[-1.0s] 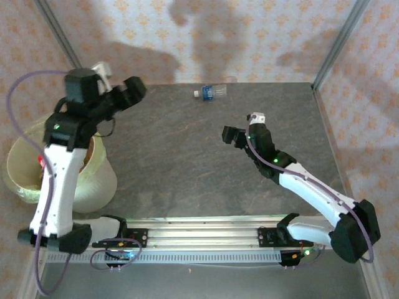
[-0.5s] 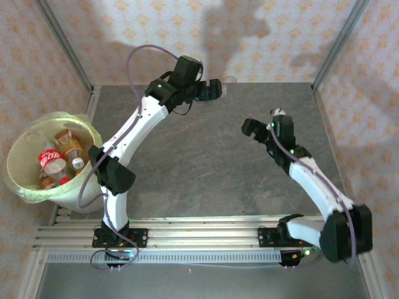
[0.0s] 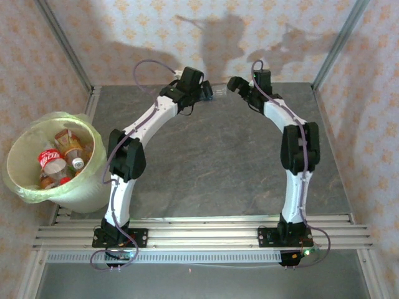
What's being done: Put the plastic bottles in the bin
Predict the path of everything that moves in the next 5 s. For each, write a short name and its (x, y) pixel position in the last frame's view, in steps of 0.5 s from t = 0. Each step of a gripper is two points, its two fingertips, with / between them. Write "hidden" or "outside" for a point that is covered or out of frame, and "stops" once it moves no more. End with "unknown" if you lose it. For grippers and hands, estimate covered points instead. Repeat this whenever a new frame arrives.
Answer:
clear plastic bottle with blue label: (211, 92) (210, 92) (209, 93) (208, 94) (208, 94) (208, 94) (209, 97) (215, 105) (226, 115) (218, 120) (210, 120)
left gripper: (211, 98)/(207, 88) (199, 107)/(193, 97) (187, 115)/(179, 107) (189, 109)/(180, 99) (193, 100)/(184, 90) (196, 97)/(187, 87) (198, 99)/(189, 89) (202, 103)/(193, 94) (212, 107)/(201, 102) (220, 113)/(206, 110) (219, 113)/(205, 111)
right gripper: (228, 88)/(234, 80) (226, 93)/(227, 83) (223, 99)/(219, 86) (215, 99)/(214, 88) (209, 98)/(212, 88) (205, 99)/(209, 89) (206, 103)/(212, 94) (214, 112)/(222, 104) (225, 126)/(236, 120) (218, 133)/(232, 127) (210, 134)/(225, 128)

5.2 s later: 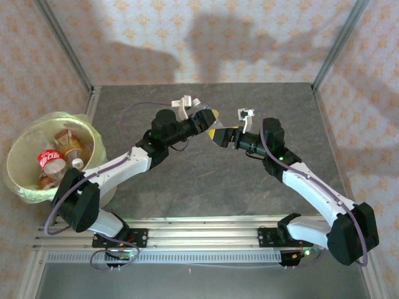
clear plastic bottle with blue label: (209, 120) (198, 128) (147, 123) (99, 124) (60, 148) (20, 171) hidden hidden hidden (29, 169) (29, 169)
left gripper: (218, 113)/(204, 112) (206, 119)/(193, 117) (158, 117)/(143, 114) (109, 120)/(95, 115) (57, 143)/(55, 135) (5, 167)/(15, 156) (47, 134)/(36, 125) (91, 101)/(79, 91) (131, 108)/(122, 98) (161, 125)/(155, 116) (154, 143)/(152, 134)
right gripper: (209, 133)/(224, 128) (221, 135)/(240, 129) (228, 133)/(239, 124) (234, 130)/(238, 120) (232, 127)/(236, 116) (231, 123)/(234, 113) (231, 123)/(234, 113) (238, 126)/(242, 115) (256, 137)/(276, 133) (272, 147)/(305, 149) (266, 147)/(282, 142)

